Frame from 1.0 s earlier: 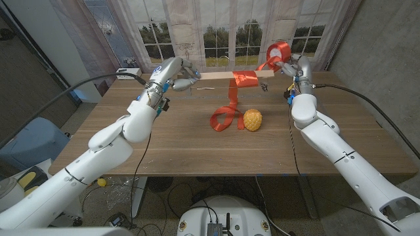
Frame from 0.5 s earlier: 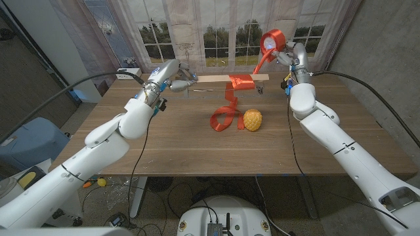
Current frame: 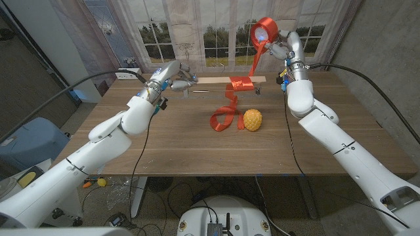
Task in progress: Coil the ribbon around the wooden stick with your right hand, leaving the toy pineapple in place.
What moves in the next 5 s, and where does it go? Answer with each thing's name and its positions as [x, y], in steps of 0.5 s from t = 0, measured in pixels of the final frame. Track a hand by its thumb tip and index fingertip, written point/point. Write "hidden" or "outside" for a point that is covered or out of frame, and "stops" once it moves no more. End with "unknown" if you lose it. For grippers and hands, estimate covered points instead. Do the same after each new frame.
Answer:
wooden hanger stick: [225, 81] [220, 77] [217, 75] [214, 75] [212, 79] [210, 88] [206, 105] [204, 121] stops
red ribbon roll: [264, 33] [267, 32] [278, 36] [283, 43] [280, 54] [274, 67] [270, 80] [269, 90] [270, 98] [272, 103] [274, 104]
left robot hand: [194, 83]/[196, 78] [192, 79]/[192, 75] [189, 78]/[190, 74] [188, 78]/[189, 73] [187, 81]/[188, 77] [186, 88]/[187, 84] [184, 94]/[186, 90] stops
right robot hand: [264, 43]/[274, 35] [268, 44]/[278, 35] [277, 49]/[288, 38] [281, 56]/[293, 45] [277, 63]/[288, 54] [271, 72]/[282, 65] [266, 83]/[277, 77] [265, 92]/[275, 87] [266, 100]/[275, 94] [267, 104]/[275, 97] [267, 102]/[273, 96]

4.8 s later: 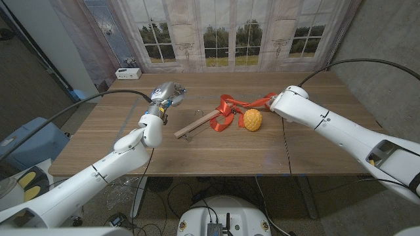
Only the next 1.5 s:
red ribbon roll: [274, 104] hidden [283, 108] [283, 108]
left robot hand: [183, 96]/[185, 90] [182, 94]/[184, 88] [181, 91]/[182, 83] [182, 86]/[181, 76]
right robot hand: [268, 104]/[274, 97] [266, 100]/[273, 95] [265, 97]/[276, 91] [260, 93]/[269, 88]

